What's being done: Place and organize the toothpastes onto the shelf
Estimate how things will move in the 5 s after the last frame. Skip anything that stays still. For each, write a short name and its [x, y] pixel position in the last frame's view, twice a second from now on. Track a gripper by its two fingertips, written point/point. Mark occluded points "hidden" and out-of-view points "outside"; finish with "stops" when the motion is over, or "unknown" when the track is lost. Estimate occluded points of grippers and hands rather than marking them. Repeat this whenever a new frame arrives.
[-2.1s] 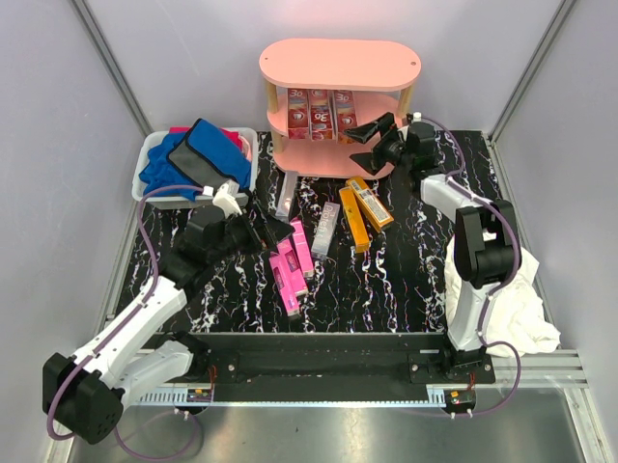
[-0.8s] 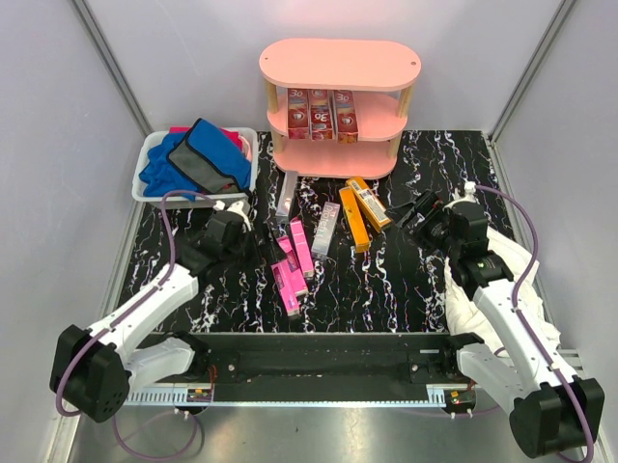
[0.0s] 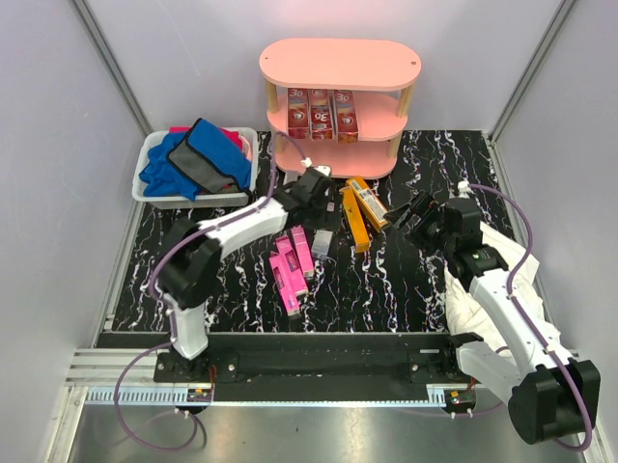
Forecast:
silver toothpaste box: [325, 229] [325, 229] [322, 231] [307, 217] [300, 204] [303, 201] [307, 198] [317, 193] [328, 186] [335, 164] [358, 128]
left gripper: [339, 225]/[316, 229] [340, 231]/[315, 228] [332, 229]/[314, 227] [316, 209]/[300, 217] [307, 197]/[292, 208] [310, 195]/[295, 206] [313, 193]/[297, 206] [313, 196]/[288, 221] [301, 215]/[280, 234] [295, 229]/[274, 247] [294, 234]/[272, 252]
right gripper: [383, 216]/[406, 237] [385, 214]/[406, 236] [383, 214]/[406, 236] [356, 218]/[373, 242] [318, 224]/[318, 256] [318, 222]/[318, 254] [321, 220]/[318, 252] [333, 219]/[330, 247] [332, 215]/[348, 229] [342, 190]/[355, 202] [363, 148]/[373, 162]

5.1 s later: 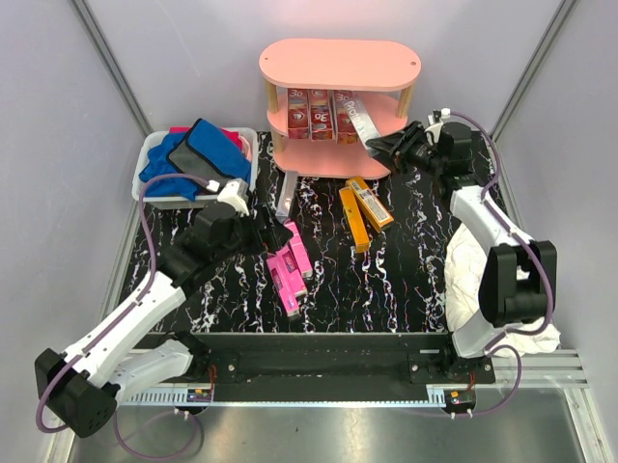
silver toothpaste box: [361, 123] [372, 117] [365, 116] [358, 116] [352, 116] stops
red toothpaste box: [298, 114] [298, 114] [294, 113] [290, 113] [286, 113] stops
red toothpaste box: [321, 115] [321, 115] [317, 114] [312, 114] [308, 114] stops
red toothpaste box: [346, 116] [346, 116] [341, 116] [336, 116] [331, 116] stops
left gripper: [294, 234]/[272, 253] [290, 246]/[269, 261] [289, 245]/[269, 262] [288, 245]/[268, 263] [288, 244]/[268, 263] [287, 246]/[267, 265] [289, 242]/[269, 260] [295, 228]/[275, 239] [307, 212]/[282, 216] [301, 204]/[277, 205] [290, 205]/[271, 206]
right gripper: [366, 143]/[376, 157] [373, 129]/[378, 144] [363, 129]/[367, 144] [354, 129]/[357, 144] [344, 128]/[347, 144] [339, 131]/[340, 152] [344, 144]/[352, 169] [360, 170]/[383, 193] [377, 203]/[398, 226] [373, 208]/[396, 232] [372, 207]/[396, 231]

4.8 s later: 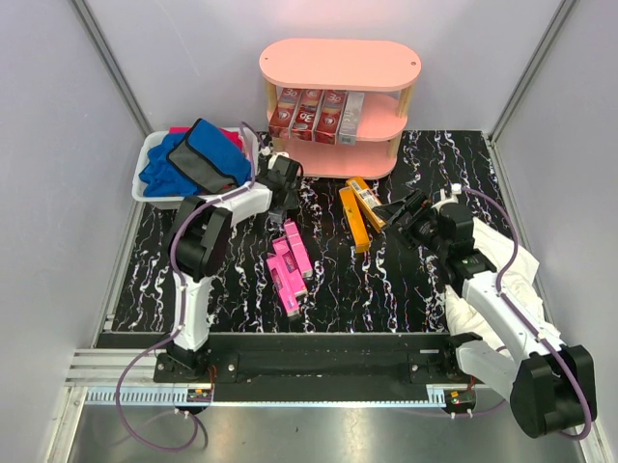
silver toothpaste box: [281, 196] [278, 193] [275, 194] [271, 195] [272, 196] [274, 201] [271, 208] [267, 224] [263, 232] [257, 232] [255, 220]
left gripper: [293, 206]/[273, 205] [287, 204]/[269, 207] [285, 202]/[267, 212] [281, 201]/[265, 217] [281, 203]/[264, 220] [287, 208]/[266, 228] [293, 210]/[264, 239] [285, 215]/[260, 240] [275, 216]/[254, 241] [264, 214]/[247, 240] [261, 200]/[244, 229]
right gripper: [372, 208]/[396, 232] [372, 206]/[396, 231] [359, 211]/[382, 235] [318, 227]/[344, 245] [288, 234]/[316, 250] [283, 235]/[311, 249] [279, 240]/[307, 252] [283, 256]/[308, 261] [285, 257]/[311, 264] [287, 244]/[314, 258] [284, 246]/[313, 261]

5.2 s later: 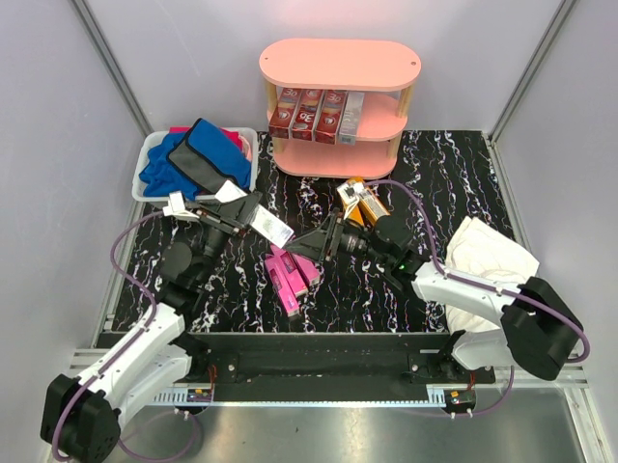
silver toothpaste box: [255, 213] [263, 213] [267, 214] [274, 213] [313, 202] [350, 190] [381, 139] [384, 120] [373, 114] stops
left gripper: [261, 194]/[243, 224] [272, 196]/[253, 222] [278, 197]/[257, 222] [280, 200]/[256, 226] [277, 210]/[253, 237] [274, 220]/[249, 246] [274, 222]/[251, 248] [274, 226]/[253, 251] [274, 231]/[254, 256] stops
right gripper: [285, 247]/[313, 261] [283, 255]/[309, 267] [283, 252]/[307, 264] [288, 248]/[310, 258] [317, 232]/[336, 244] [345, 216]/[362, 230] [373, 160]/[386, 173] [378, 132]/[385, 146] [369, 124]/[372, 138] [362, 120]/[363, 141] [364, 133]/[367, 158]

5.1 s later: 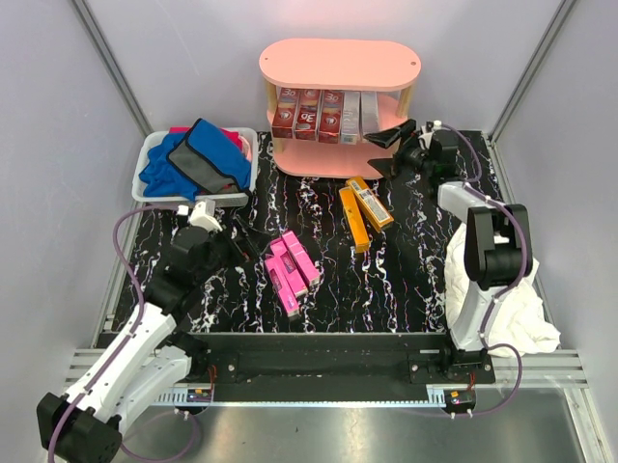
pink toothpaste box: [282, 287] [282, 287] [283, 286] [287, 281] [289, 275] [278, 249] [272, 229] [267, 221] stops
pink toothpaste box: [289, 267] [289, 267] [290, 267] [295, 264] [303, 260] stops
pink toothpaste box: [300, 258] [300, 258] [301, 257] [305, 255] [315, 252] stops
left gripper: [271, 235]/[252, 260] [275, 245]/[255, 265] [282, 273]/[262, 283] [289, 275]/[270, 283] [294, 271]/[278, 278] [283, 244]/[268, 256] [279, 226]/[262, 238] [275, 221]/[258, 233] [268, 220]/[252, 233] [264, 218]/[247, 233] [267, 216]/[243, 238]
right gripper: [364, 136]/[368, 161] [379, 170]/[403, 194] [389, 208]/[412, 230] [385, 211]/[408, 233] [381, 214]/[405, 236] [339, 224]/[361, 243] [281, 245]/[296, 266] [280, 235]/[281, 269] [281, 237]/[285, 268] [280, 235]/[284, 268] [286, 240]/[289, 264]

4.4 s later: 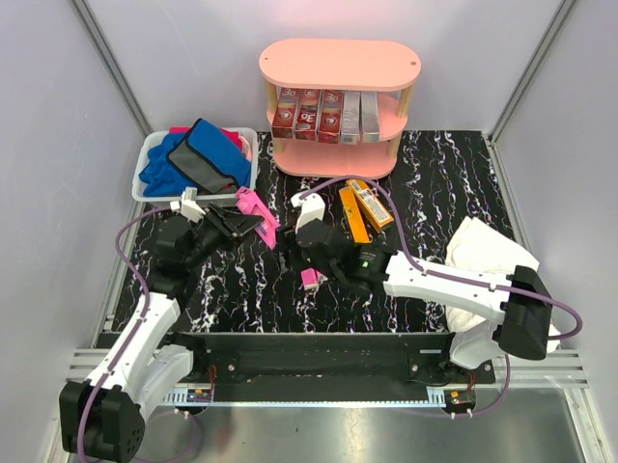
pink toothpaste box: [258, 218] [262, 219] [268, 219] [306, 212] [310, 198] [299, 166] [301, 161] stops
orange toothpaste box: [354, 220] [354, 220] [354, 220] [354, 220] [354, 220] [354, 220] [354, 220] [354, 220] [355, 221] [368, 243] [373, 252]
left gripper: [264, 218]/[248, 232] [266, 216]/[244, 237] [268, 216]/[239, 242] [255, 223]/[229, 252] [251, 229]/[229, 258] [249, 237]/[227, 263] [247, 239]/[226, 266] [246, 243]/[226, 269] [248, 249]/[228, 274] [272, 252]/[251, 266] [300, 250]/[280, 258]
right gripper: [279, 234]/[283, 269] [285, 239]/[289, 265] [291, 242]/[294, 259] [313, 236]/[324, 247] [312, 217]/[323, 228] [299, 183]/[308, 195] [298, 173]/[305, 184] [296, 166]/[305, 179] [296, 172]/[312, 188] [310, 194]/[327, 211] [323, 204]/[344, 225]

